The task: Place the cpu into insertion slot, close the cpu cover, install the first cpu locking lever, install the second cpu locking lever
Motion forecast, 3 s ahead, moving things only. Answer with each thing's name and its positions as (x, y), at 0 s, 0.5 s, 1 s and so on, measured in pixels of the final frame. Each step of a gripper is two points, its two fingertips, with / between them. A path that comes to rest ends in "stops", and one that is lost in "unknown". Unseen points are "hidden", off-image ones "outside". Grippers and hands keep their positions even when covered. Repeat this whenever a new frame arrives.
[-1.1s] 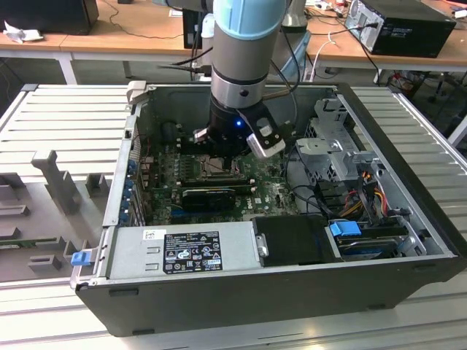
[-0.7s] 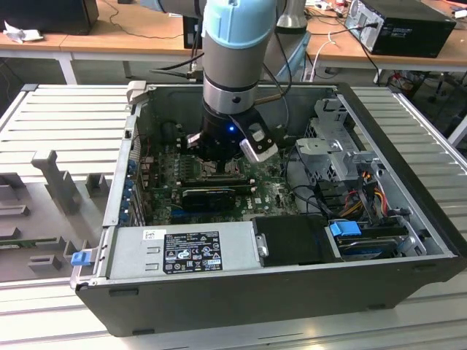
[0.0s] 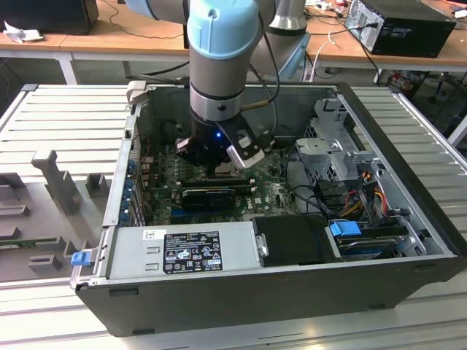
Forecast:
gripper: (210, 176)/(210, 176) (208, 178)/(208, 178) (206, 178)/(205, 178) (203, 180)/(202, 180) stops

